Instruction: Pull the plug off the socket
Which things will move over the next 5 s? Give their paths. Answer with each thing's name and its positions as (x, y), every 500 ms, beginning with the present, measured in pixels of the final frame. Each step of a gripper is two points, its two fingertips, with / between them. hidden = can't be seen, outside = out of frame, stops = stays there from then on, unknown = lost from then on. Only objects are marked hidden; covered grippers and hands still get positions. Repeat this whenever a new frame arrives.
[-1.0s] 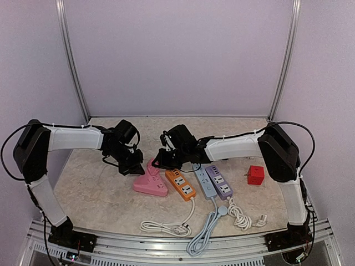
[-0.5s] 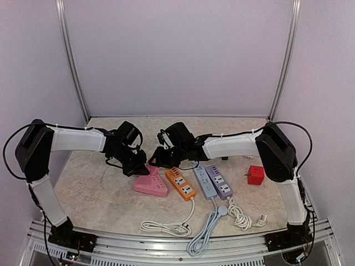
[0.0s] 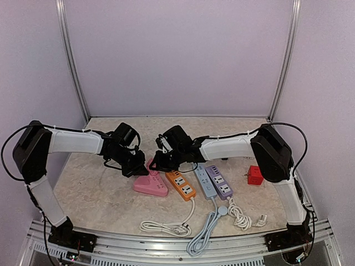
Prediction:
pink plug adapter: (153, 167) (153, 167) (153, 166) (154, 155) (171, 140) (212, 140) (236, 136) (238, 137) (239, 142) (238, 144) (233, 143)
robot's left gripper: (148, 173)/(148, 173) (148, 173)/(148, 173) (149, 174)/(149, 174) (151, 173)/(151, 173) (150, 170)/(150, 170) (148, 157)/(148, 157) (141, 155)/(141, 155) (138, 156)/(138, 156) stops
robot's right gripper: (150, 168)/(153, 169) (150, 167)/(153, 168) (151, 167)/(154, 167) (150, 153)/(152, 154) (169, 140)/(172, 141) (212, 140)/(214, 141) (234, 135)/(236, 136) (237, 137)/(240, 138) (237, 142)/(243, 143) (233, 141)/(240, 142) (229, 140)/(236, 141)

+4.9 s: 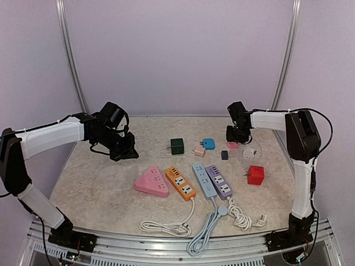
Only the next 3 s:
robot's left gripper: (138, 156)/(138, 156) (138, 156)/(138, 156) (127, 149)/(133, 145) (103, 140)/(120, 128) (85, 139)/(103, 128) (69, 151)/(85, 142) (65, 152)/(79, 143)
robot's right gripper: (229, 139)/(237, 140) (228, 136)/(236, 137) (234, 118)/(252, 122) (258, 118)/(278, 123) (274, 136)/(294, 141) (282, 146)/(301, 151) (274, 144)/(293, 145)

